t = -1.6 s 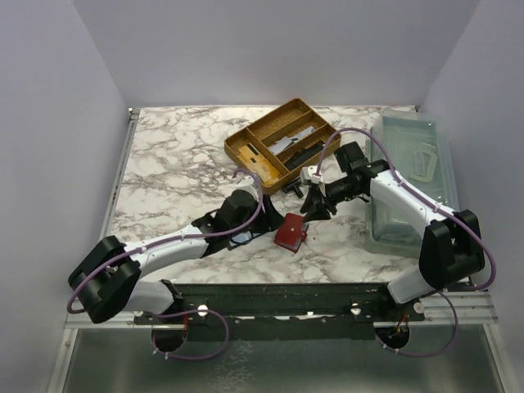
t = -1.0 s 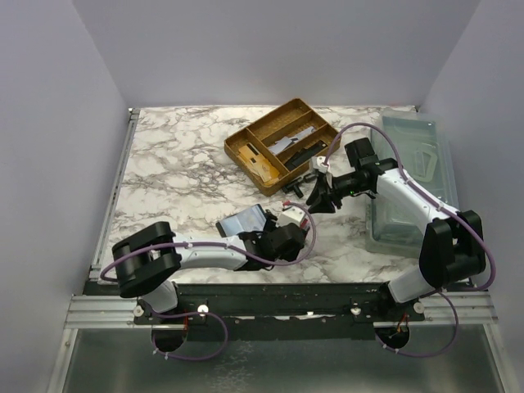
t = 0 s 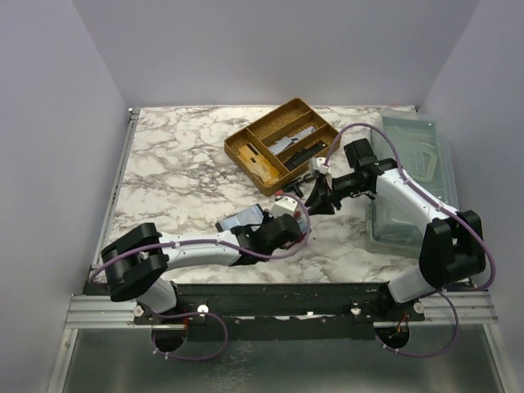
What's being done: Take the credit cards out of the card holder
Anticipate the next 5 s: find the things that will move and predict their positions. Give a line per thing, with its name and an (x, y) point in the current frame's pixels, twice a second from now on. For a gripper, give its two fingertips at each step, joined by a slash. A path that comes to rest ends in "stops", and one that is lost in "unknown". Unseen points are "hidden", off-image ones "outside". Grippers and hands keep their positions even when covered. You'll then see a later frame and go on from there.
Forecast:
robot's left gripper: (278, 228)/(278, 228) (258, 216)/(258, 216) (242, 222)/(258, 220) (253, 238)/(268, 241) (277, 227)/(287, 230) (273, 225)/(284, 227) (271, 226)/(278, 227) (271, 231)/(286, 232) (277, 227)/(285, 227) stops
robot's right gripper: (306, 213)/(305, 205) (297, 228)/(295, 221) (291, 229)/(290, 227) (272, 221)/(272, 220) (287, 204)/(288, 202) (297, 203)/(297, 202) (299, 210)/(300, 209) (291, 216)/(291, 215) (289, 214)/(290, 212) (291, 205)/(293, 201) (285, 211)/(287, 209)

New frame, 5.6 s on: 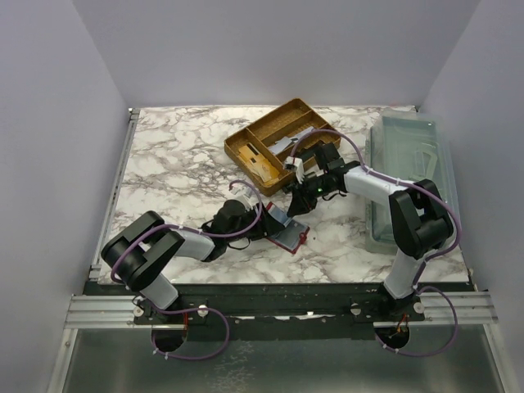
red card holder: (282, 228) (282, 228) (282, 228) (282, 228) (282, 228) (282, 228) (282, 228) (288, 229) (296, 230) stops
black credit card: (292, 235) (288, 234) (285, 233) (284, 233) (284, 233) (284, 233) (286, 232) (293, 231) (302, 231) stops
robot's left gripper: (274, 228)/(283, 226) (268, 229)/(280, 224) (266, 228)/(277, 223) (260, 222)/(267, 219) (247, 216)/(265, 214) (273, 232)/(283, 233) (272, 231)/(274, 231) (280, 239)/(280, 239) (291, 237)/(291, 237) stops
robot's right gripper: (288, 215)/(288, 213) (289, 216)/(290, 214) (287, 223)/(288, 220) (285, 227)/(286, 220) (284, 224)/(286, 220) (284, 224)/(285, 220) (288, 214)/(290, 210) (294, 212)/(297, 208) (300, 220)/(304, 218) (303, 220)/(310, 218) (304, 220)/(311, 219)

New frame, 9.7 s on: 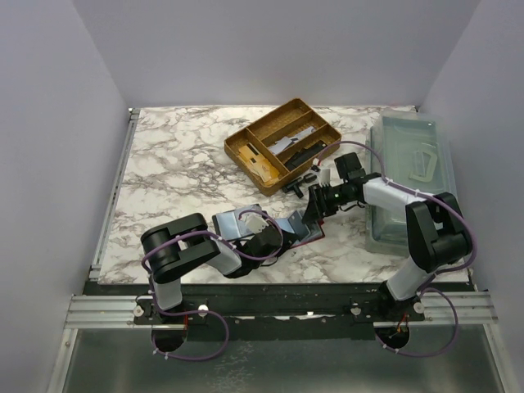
red card holder: (297, 230) (297, 231) (297, 232) (296, 233) (294, 234) (292, 234) (289, 234) (286, 233) (285, 230) (284, 227) (284, 226)
black credit card: (298, 224) (298, 224) (297, 225) (296, 225) (295, 225) (294, 224) (292, 223) (292, 221) (292, 218) stops
robot's left gripper: (296, 237)/(296, 236) (296, 236)/(296, 236) (296, 237)/(296, 237) (295, 237)/(295, 237) (289, 240)/(292, 238) (281, 240)/(286, 237) (286, 232)/(290, 229) (286, 228)/(291, 225) (288, 224)/(293, 222) (287, 222)/(294, 219) (286, 220)/(292, 217)
robot's right gripper: (302, 222)/(308, 220) (301, 223)/(305, 219) (299, 223)/(303, 219) (300, 228)/(301, 226) (299, 234)/(299, 234) (298, 233)/(298, 233) (297, 232)/(297, 232) (298, 228)/(298, 228) stops

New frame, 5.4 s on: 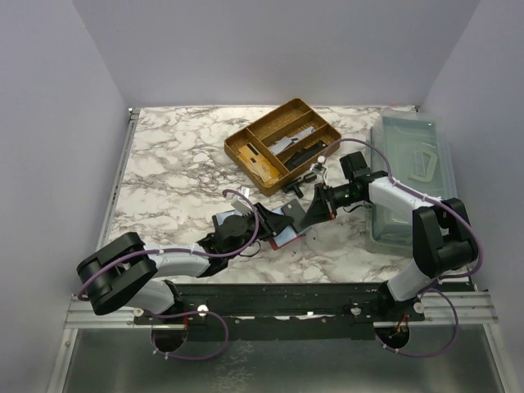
black credit card: (295, 214) (299, 214) (292, 224) (294, 226) (295, 224) stops

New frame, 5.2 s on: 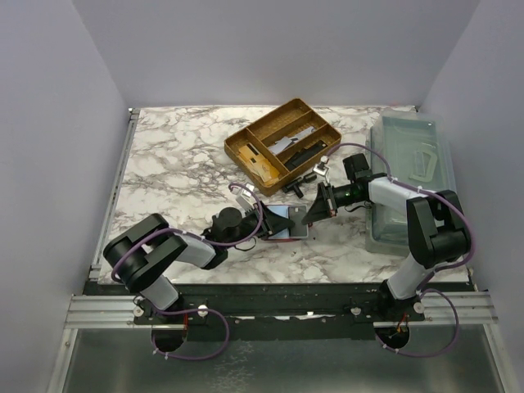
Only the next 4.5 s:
red card holder: (285, 223) (288, 227) (287, 233) (286, 236) (283, 240) stops
black credit card: (298, 221) (299, 225) (297, 230) (293, 232) (289, 234) (289, 234) (287, 235) (286, 236) (283, 236) (275, 238)
robot's left gripper: (290, 223)/(293, 222) (290, 226)/(292, 225) (289, 231)/(290, 231) (289, 230)/(289, 230) (284, 234)/(284, 234) (279, 230)/(282, 229) (274, 240)/(282, 236) (275, 237)/(282, 234) (276, 236)/(279, 234) (272, 236)/(272, 236)
robot's right gripper: (302, 222)/(302, 222) (302, 225)/(302, 225) (300, 229)/(300, 229) (298, 231)/(299, 232) (297, 231)/(300, 230) (297, 231)/(299, 230) (295, 235)/(295, 235) (292, 235)/(292, 235) stops

